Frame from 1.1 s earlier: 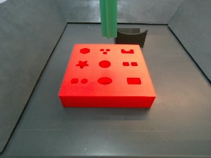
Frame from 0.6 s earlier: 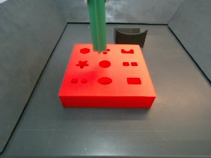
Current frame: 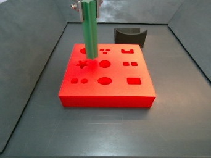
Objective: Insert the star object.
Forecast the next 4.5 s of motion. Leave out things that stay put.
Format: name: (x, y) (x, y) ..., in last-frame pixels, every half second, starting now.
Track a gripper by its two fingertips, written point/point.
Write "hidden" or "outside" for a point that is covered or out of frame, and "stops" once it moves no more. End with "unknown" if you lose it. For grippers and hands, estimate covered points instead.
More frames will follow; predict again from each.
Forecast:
green star peg: (90, 30) (84, 32) (77, 34) (74, 36) (74, 37) (75, 38) (76, 42) (78, 47) (80, 52) (84, 54)
robot gripper: (82, 22)/(98, 18) (74, 24)/(91, 20) (66, 26)/(84, 22) (62, 27)/(80, 23) (63, 29)/(80, 25) (63, 30)/(81, 26) (65, 34)/(83, 31) (68, 40)/(85, 38) (71, 46)/(87, 44) (75, 48)/(91, 47)

